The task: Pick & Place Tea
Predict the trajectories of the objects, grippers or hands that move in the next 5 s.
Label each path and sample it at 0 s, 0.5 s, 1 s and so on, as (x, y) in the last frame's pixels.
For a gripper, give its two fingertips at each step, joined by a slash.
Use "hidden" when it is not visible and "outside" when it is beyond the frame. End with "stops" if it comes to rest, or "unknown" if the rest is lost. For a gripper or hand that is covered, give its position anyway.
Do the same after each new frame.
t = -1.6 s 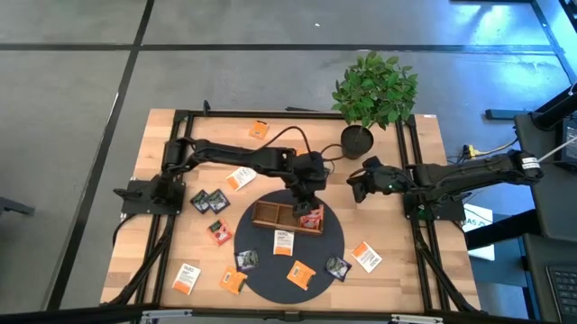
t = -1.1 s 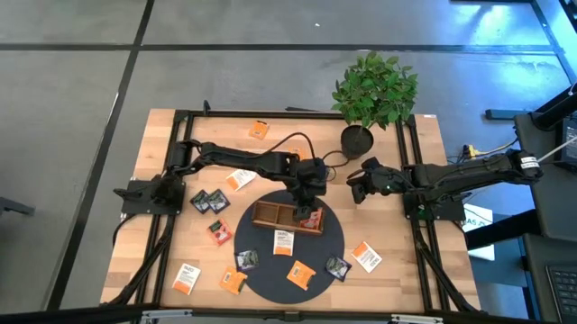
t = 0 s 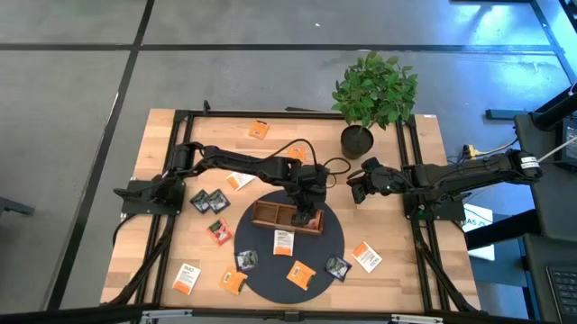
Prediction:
dark tea packet: hidden hidden (319, 176) (319, 178) (320, 188) (322, 193) (322, 193) (322, 193) (322, 189) (316, 183) (301, 186)
robot's left gripper: (314, 214)/(314, 217) (311, 196)/(311, 201) (323, 176)/(323, 181) (317, 169)/(319, 174) (319, 185)/(320, 191) (323, 188)/(324, 193) (324, 187)/(325, 193) (325, 187)/(326, 192) (325, 180)/(326, 186) (327, 159)/(328, 165) (295, 168)/(296, 175)
robot's right gripper: (347, 182)/(349, 181) (346, 182)/(348, 181) (341, 169)/(343, 168) (336, 169)/(342, 166) (334, 181)/(340, 181) (331, 192)/(337, 193) (333, 196)/(339, 197) (336, 195)/(338, 195) (337, 191)/(337, 191) (330, 180)/(330, 180) (312, 183)/(312, 183)

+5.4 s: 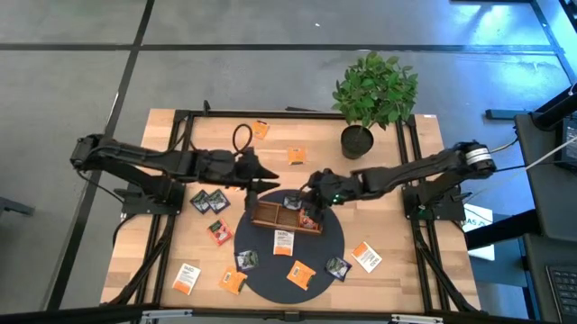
robot's left gripper: (278, 177)/(279, 184) (276, 177)/(277, 184) (275, 176)/(277, 182) (275, 175)/(277, 182) (278, 178)/(280, 185) (300, 210)/(300, 217) (320, 235)/(319, 242) (334, 263)/(333, 270) (331, 266)/(331, 273) (327, 265)/(327, 272) (325, 264)/(325, 271)
robot's right gripper: (302, 199)/(302, 199) (299, 204)/(299, 204) (297, 206)/(298, 206) (297, 203)/(299, 198) (307, 198)/(310, 192) (320, 223)/(321, 217) (339, 257)/(341, 251) (345, 278)/(349, 273) (342, 276)/(346, 271) (340, 275)/(344, 271) (345, 281)/(349, 276)

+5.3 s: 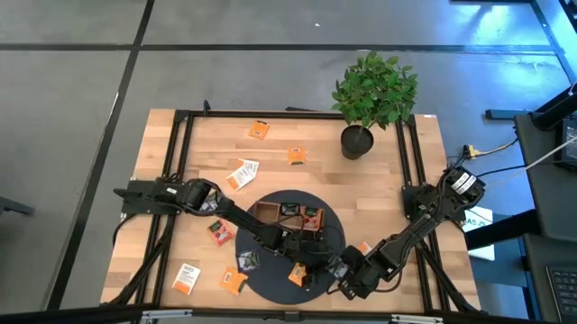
robot's left gripper: (325, 264)/(325, 271) (326, 266)/(326, 273) (326, 266)/(326, 272) (326, 265)/(326, 272) (325, 264)/(325, 271) (335, 269)/(334, 276) (332, 272)/(331, 279) (328, 269)/(328, 276) (328, 267)/(327, 274) (334, 272)/(333, 279) (337, 274)/(336, 281)
robot's right gripper: (349, 283)/(354, 279) (345, 274)/(349, 269) (340, 272)/(344, 268) (340, 280)/(344, 276) (341, 287)/(346, 283) (341, 285)/(345, 281) (338, 284)/(343, 280) (338, 286)/(342, 282) (340, 290)/(344, 286) (337, 286)/(341, 281) (337, 284)/(341, 280)

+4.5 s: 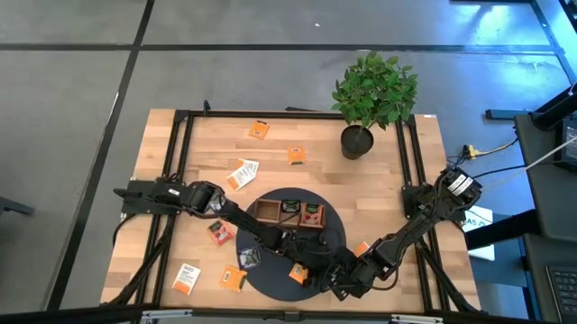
dark purple tea packet: (335, 274) (335, 273) (333, 271) (333, 271) (334, 269) (336, 263) (338, 258) stops
robot's right gripper: (337, 286)/(341, 281) (337, 284)/(341, 280) (333, 280)/(338, 276) (333, 282)/(337, 279) (332, 291)/(337, 287) (337, 273)/(342, 269) (337, 268)/(342, 264) (336, 274)/(341, 270) (334, 274)/(340, 270) (343, 263)/(348, 260) (342, 267)/(348, 265)

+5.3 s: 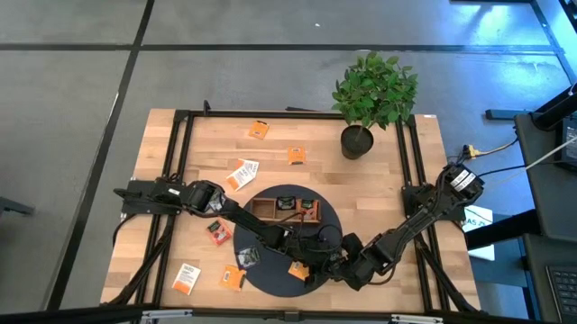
dark purple tea packet: (336, 259) (336, 260) (336, 260) (336, 260) (336, 259) (333, 250) (324, 227) (304, 217) (297, 216) (294, 210) (291, 206)
robot's left gripper: (328, 268)/(328, 275) (328, 269)/(328, 276) (328, 269)/(328, 276) (329, 269)/(328, 275) (331, 268)/(331, 275) (345, 253)/(343, 260) (313, 197)/(311, 204) (288, 203)/(286, 209) stops
robot's right gripper: (341, 268)/(346, 266) (344, 267)/(350, 265) (341, 267)/(346, 264) (340, 267)/(344, 265) (343, 267)/(343, 267) (342, 253)/(342, 253) (334, 229)/(334, 229) (312, 220)/(312, 220) (307, 216)/(307, 216) (304, 210)/(304, 210) (301, 207)/(301, 207)

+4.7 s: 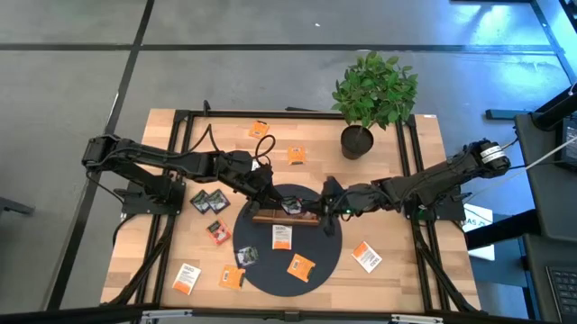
robot's left gripper: (284, 202)/(283, 208) (285, 201)/(285, 202) (282, 201)/(282, 202) (282, 201)/(282, 201) (280, 198)/(280, 198) (281, 197)/(281, 198) (282, 197)/(282, 198) (284, 189)/(285, 193) (284, 217)/(283, 221) (281, 235)/(281, 239) (276, 243)/(276, 247)
robot's right gripper: (301, 207)/(301, 207) (301, 207)/(301, 206) (313, 212)/(315, 204) (316, 209)/(319, 201) (316, 209)/(319, 201) (315, 207)/(319, 199) (316, 207)/(319, 199) (316, 207)/(319, 199) (315, 207)/(319, 199) (312, 207)/(316, 200) (309, 212)/(313, 207)

